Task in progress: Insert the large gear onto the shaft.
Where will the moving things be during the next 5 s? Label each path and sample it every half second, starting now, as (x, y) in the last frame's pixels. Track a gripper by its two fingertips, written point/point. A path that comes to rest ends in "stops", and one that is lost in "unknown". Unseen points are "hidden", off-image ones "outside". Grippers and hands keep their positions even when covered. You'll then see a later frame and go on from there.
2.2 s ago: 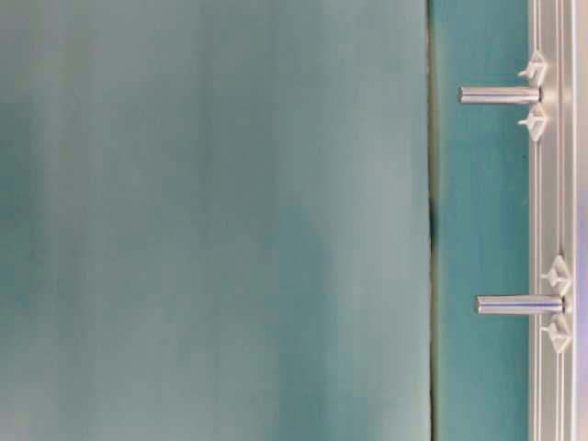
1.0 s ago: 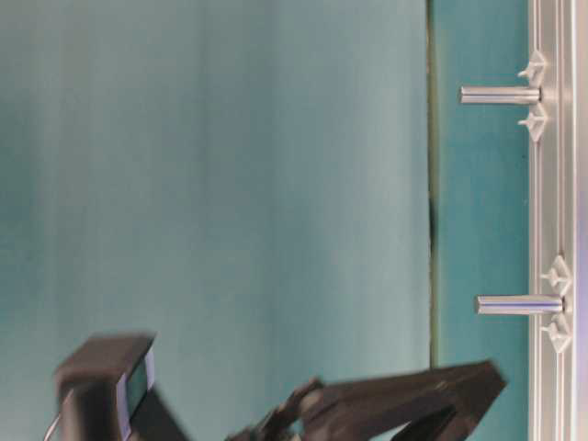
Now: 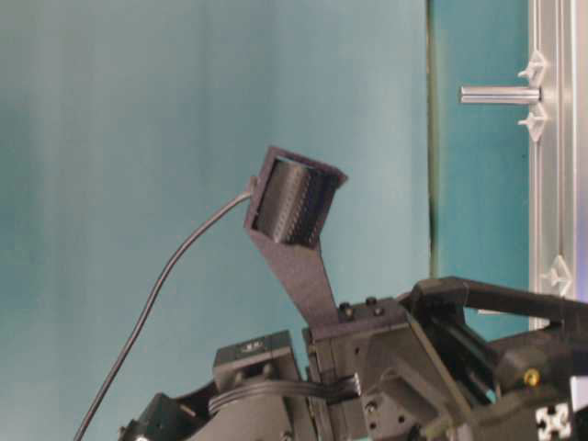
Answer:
large blue gear: hidden hidden hidden hidden hidden hidden hidden hidden (581, 257) (472, 184) (414, 109)
black robot gripper: outside outside outside outside outside outside outside outside (586, 285)/(551, 239) (470, 203)/(441, 170) (407, 117)/(385, 94)

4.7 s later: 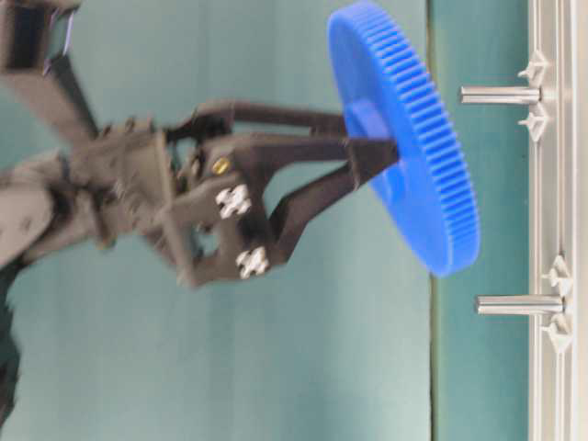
large blue gear: (404, 139) (419, 92) (443, 81) (464, 84) (466, 100) stops
black robot gripper: (397, 152)/(372, 128) (413, 96)/(394, 73) (438, 77)/(420, 60) (464, 67)/(445, 55) (465, 95)/(443, 82) (462, 91)/(439, 76) (463, 82)/(441, 67) (463, 80)/(442, 67) (463, 78)/(444, 70) (463, 77)/(446, 73) (455, 88)/(439, 89)

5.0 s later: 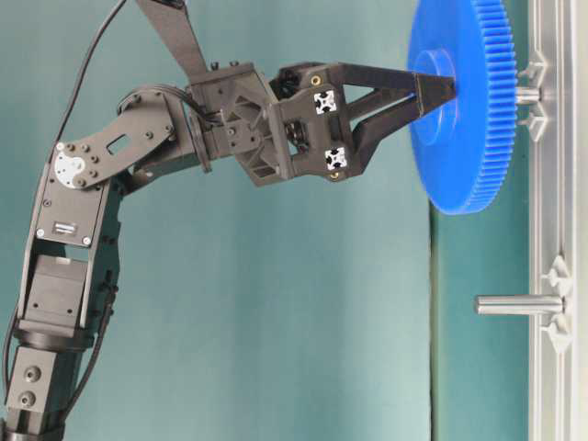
large blue gear: (463, 96) (501, 96) (525, 96) stops
black robot gripper: (455, 88)/(439, 89) (463, 66)/(450, 69) (449, 45)/(437, 50) (379, 56)/(368, 62) (315, 143)/(305, 143) (303, 273)/(294, 258) (278, 396)/(272, 358) outside outside outside outside

